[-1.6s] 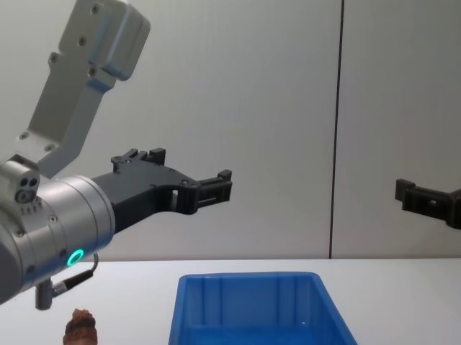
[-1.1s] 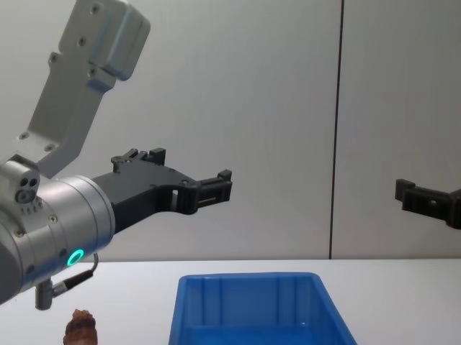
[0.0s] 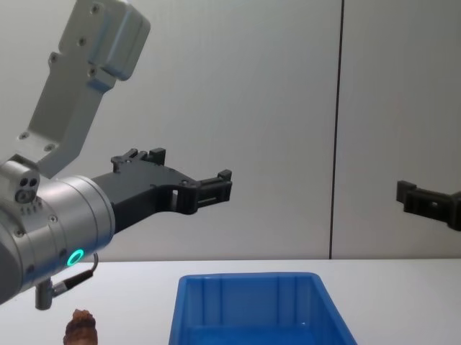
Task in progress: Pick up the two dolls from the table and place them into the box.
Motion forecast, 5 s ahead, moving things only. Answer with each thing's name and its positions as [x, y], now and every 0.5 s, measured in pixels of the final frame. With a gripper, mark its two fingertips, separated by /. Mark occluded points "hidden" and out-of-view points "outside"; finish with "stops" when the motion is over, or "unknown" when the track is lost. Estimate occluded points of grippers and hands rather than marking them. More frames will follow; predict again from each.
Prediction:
pink toy pig: hidden hidden hidden hidden hidden hidden hidden [460, 285] [431, 249] [384, 191] [332, 178]
right gripper: [401, 192]/[460, 182] outside outside outside outside outside outside outside outside [349, 199]/[376, 192] [313, 206]/[340, 199]

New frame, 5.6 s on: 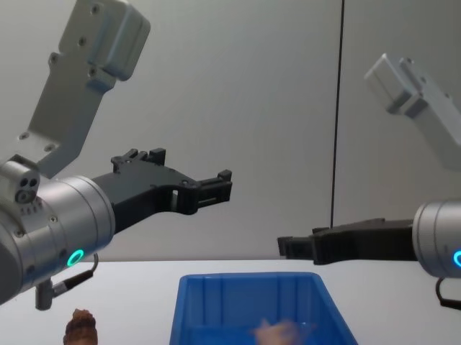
right gripper: [282, 247]/[317, 239] [304, 233]/[344, 227] [327, 219]/[372, 215] [394, 253]/[436, 249] [437, 315]/[460, 312] outside outside outside outside outside [395, 341]/[421, 334]

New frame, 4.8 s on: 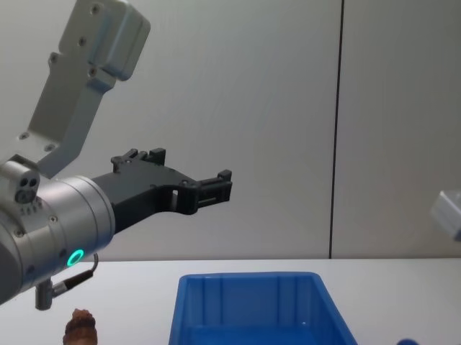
blue toy figure: [408, 344] [410, 300] [380, 228] [335, 206] [311, 243] [304, 296] [302, 339] stops
left gripper: [226, 183]/[160, 159] [226, 183]/[160, 159] [226, 183]/[160, 159] [226, 183]/[160, 159] [226, 183]/[160, 159] [226, 183]/[160, 159] [226, 183]/[160, 159] [226, 183]/[160, 159] [226, 183]/[160, 159] [218, 173]/[152, 150] [191, 180]/[124, 159]
right gripper: outside [391, 308]/[416, 301] [363, 233]/[387, 227] [323, 210]/[344, 205] [302, 247]/[321, 243] [284, 278]/[311, 270] [267, 303]/[305, 290] [308, 261]/[353, 251] [366, 239]/[417, 231] [394, 232]/[449, 225] [406, 229]/[460, 223]

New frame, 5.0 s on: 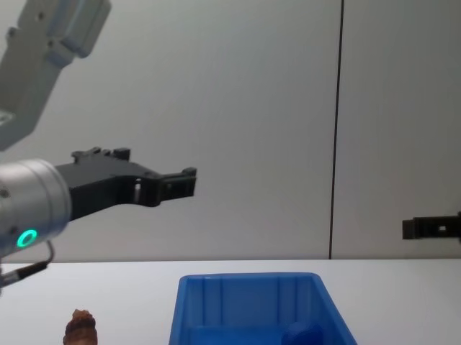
brown toy lion: [80, 337] [80, 337] [80, 337] [80, 337] [80, 337] [80, 337] [80, 337] [81, 337] [83, 336] [85, 324] [100, 278]
left gripper: [191, 180]/[124, 159] [148, 226]/[79, 207] [115, 295]/[45, 277] [114, 317]/[45, 303] [113, 340]/[45, 329] [110, 344]/[52, 342] [108, 344]/[63, 344] [105, 344]/[72, 344] [102, 344]/[77, 344] [103, 335]/[84, 332] [120, 290]/[101, 285]

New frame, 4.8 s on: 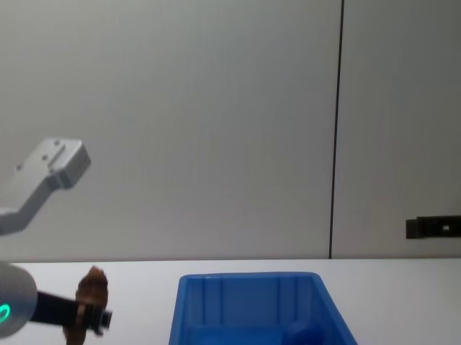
brown toy lion: [86, 306] [120, 236] [169, 233] [218, 231] [275, 319] hidden hidden hidden hidden hidden hidden
left gripper: [107, 320]/[88, 315] [140, 244]/[120, 239] [190, 241]/[171, 236] [241, 237]/[222, 233] [275, 247]/[232, 247] [271, 228]/[218, 228] [227, 172]/[172, 174] [174, 110]/[120, 113] [121, 48]/[68, 52] [99, 21]/[46, 27] [87, 6]/[33, 13]

